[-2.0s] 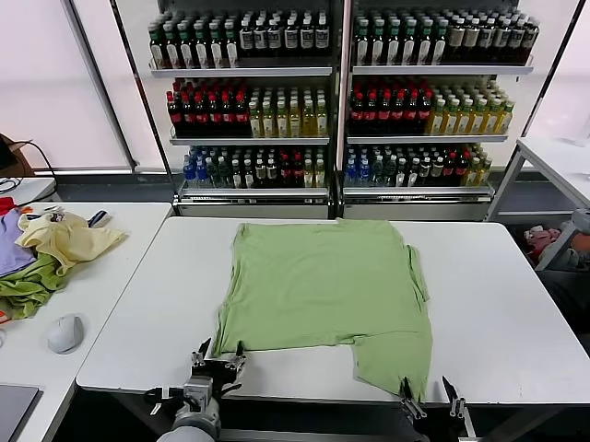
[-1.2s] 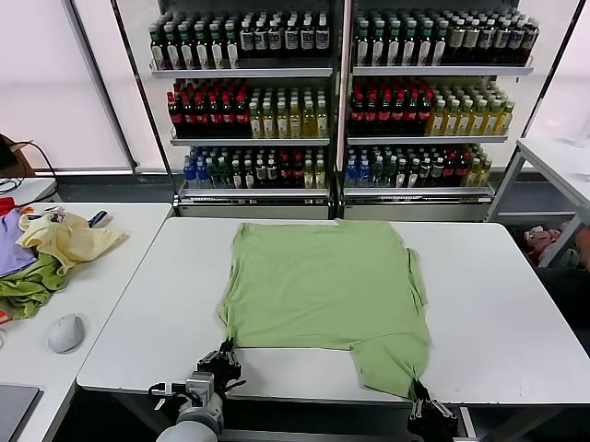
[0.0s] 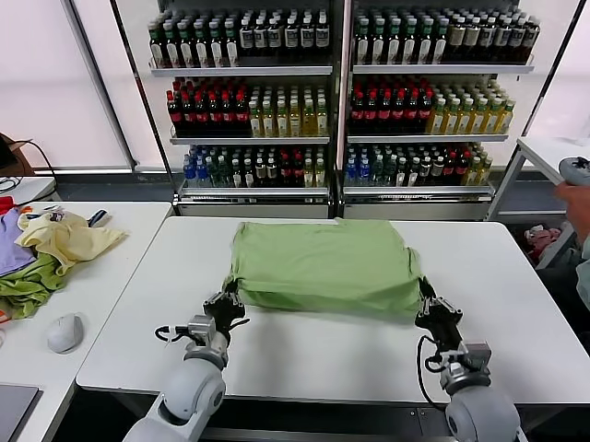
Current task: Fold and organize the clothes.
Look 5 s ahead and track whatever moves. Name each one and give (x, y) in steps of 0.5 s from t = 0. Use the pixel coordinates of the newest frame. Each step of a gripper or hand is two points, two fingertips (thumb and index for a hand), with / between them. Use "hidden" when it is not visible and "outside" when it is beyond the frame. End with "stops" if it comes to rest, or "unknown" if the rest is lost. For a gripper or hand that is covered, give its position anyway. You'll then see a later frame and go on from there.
green T-shirt: (326, 268) (324, 265) (324, 266) (324, 266) (324, 266) (325, 271) (329, 289) (329, 301) (328, 310) stops
human hand: (588, 167)/(556, 191) (588, 173)/(557, 193) (588, 183)/(556, 205) (576, 182)/(546, 211) (568, 184)/(542, 214) (585, 199)/(569, 222) outside outside (588, 165)/(558, 187) (570, 161)/(536, 187) (550, 161)/(520, 188)
robot's left gripper: (235, 278)/(237, 278) (238, 274)/(246, 275) (223, 280)/(250, 283) (220, 287)/(248, 288) (231, 291)/(240, 291) (235, 296)/(237, 296) (232, 320)/(235, 320) (215, 337)/(230, 338) (197, 311)/(233, 314) (213, 278)/(247, 282) (221, 258)/(251, 260)
robot's right gripper: (419, 272)/(416, 272) (406, 265)/(401, 265) (426, 274)/(400, 278) (432, 296)/(402, 296) (418, 308)/(409, 308) (416, 314)/(413, 314) (425, 338)/(421, 338) (442, 341)/(422, 343) (448, 296)/(408, 297) (424, 259)/(391, 258) (409, 244)/(379, 243)

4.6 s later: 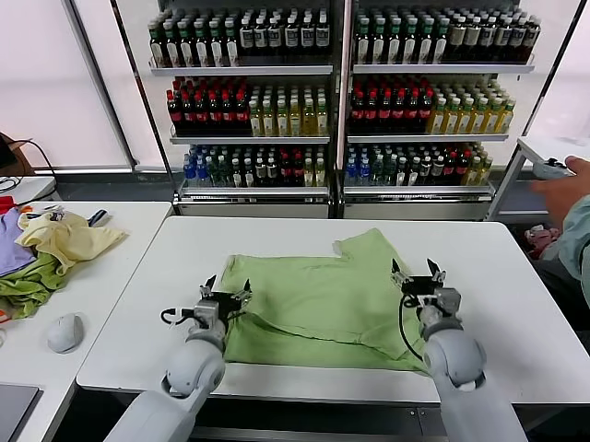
green T-shirt: (327, 311) (327, 311) (326, 309) (325, 309) (323, 309) (322, 310) (322, 317) (321, 323) (319, 323) (319, 323) (303, 321)
human hand: (567, 160)/(532, 187) (547, 161)/(518, 189) (543, 171)/(518, 199) (550, 176)/(528, 203) (566, 175)/(544, 201) (582, 175)/(560, 198) (588, 186)/(564, 207) (588, 197)/(557, 220) (585, 200)/(550, 226) (581, 207)/(550, 239) (563, 177)/(525, 213)
robot's left gripper: (216, 275)/(249, 279) (221, 257)/(251, 259) (226, 262)/(249, 262) (232, 272)/(242, 272) (231, 266)/(233, 266) (231, 256)/(233, 256) (229, 282)/(231, 282) (224, 302)/(234, 304) (204, 302)/(236, 304) (212, 318)/(233, 318) (208, 319)/(211, 318)
robot's right gripper: (422, 256)/(389, 256) (408, 243)/(378, 242) (390, 245)/(369, 244) (378, 250)/(374, 249) (389, 243)/(387, 243) (397, 245)/(394, 245) (408, 276)/(406, 276) (409, 301)/(403, 301) (421, 311)/(393, 313) (423, 315)/(387, 317) (424, 313)/(388, 315)

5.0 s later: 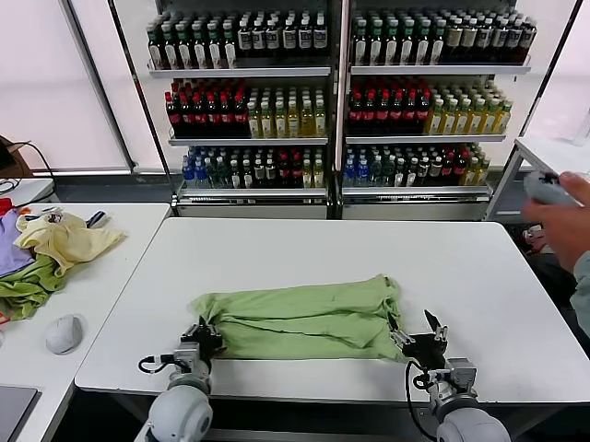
green T-shirt: (301, 321) (255, 315) (256, 314) (272, 315) (277, 316) (280, 317) (277, 316) (266, 314) (233, 302) (173, 276) (232, 286)
human hand: (561, 175)/(524, 211) outside outside outside outside (583, 180)/(552, 204) (570, 192)/(546, 226) (548, 179)/(538, 211) (531, 155)/(525, 184) outside outside
robot's left gripper: (205, 317)/(208, 317) (142, 278)/(145, 278) (214, 269)/(217, 268) (283, 280)/(292, 278) (290, 288)/(318, 286) (227, 285)/(261, 284) (216, 304)/(240, 305) (225, 306)/(229, 306) (188, 274)/(190, 273) (157, 233)/(159, 233) (261, 255)/(263, 255)
robot's right gripper: (424, 312)/(388, 315) (419, 307)/(383, 310) (422, 305)/(385, 307) (422, 302)/(385, 304) (419, 300)/(383, 302) (416, 299)/(380, 301) (419, 298)/(382, 301) (418, 296)/(381, 298) (417, 290)/(380, 292) (418, 288)/(381, 289) (425, 288)/(388, 288)

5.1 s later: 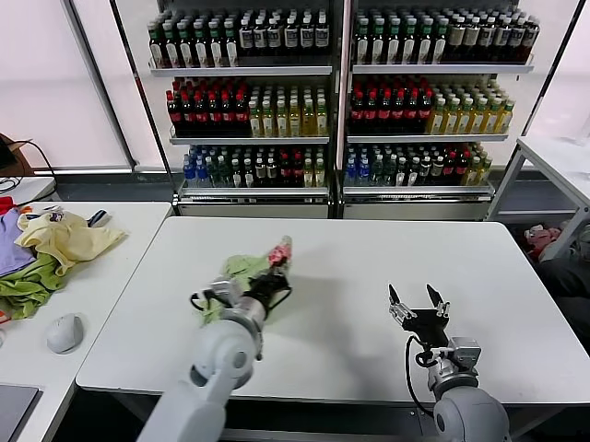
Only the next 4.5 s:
green T-shirt: (243, 288) (291, 297) (294, 298) (297, 298) (299, 296) (313, 288) (322, 285) (331, 281) (338, 278) (338, 278)
robot's left gripper: (281, 260)/(283, 260) (336, 274)/(349, 274) (304, 274)/(335, 274) (252, 280)/(288, 280) (233, 288)/(270, 287) (225, 292)/(262, 291) (232, 292)/(269, 292) (236, 290)/(273, 292) (231, 288)/(271, 291) (222, 296)/(263, 300)
robot's right gripper: (427, 287)/(389, 288) (432, 284)/(394, 285) (410, 286)/(374, 285) (367, 295)/(335, 290) (349, 292)/(332, 287) (359, 265)/(356, 265) (402, 242)/(385, 244) (442, 260)/(405, 261) (449, 293)/(409, 293) (448, 302)/(407, 305)

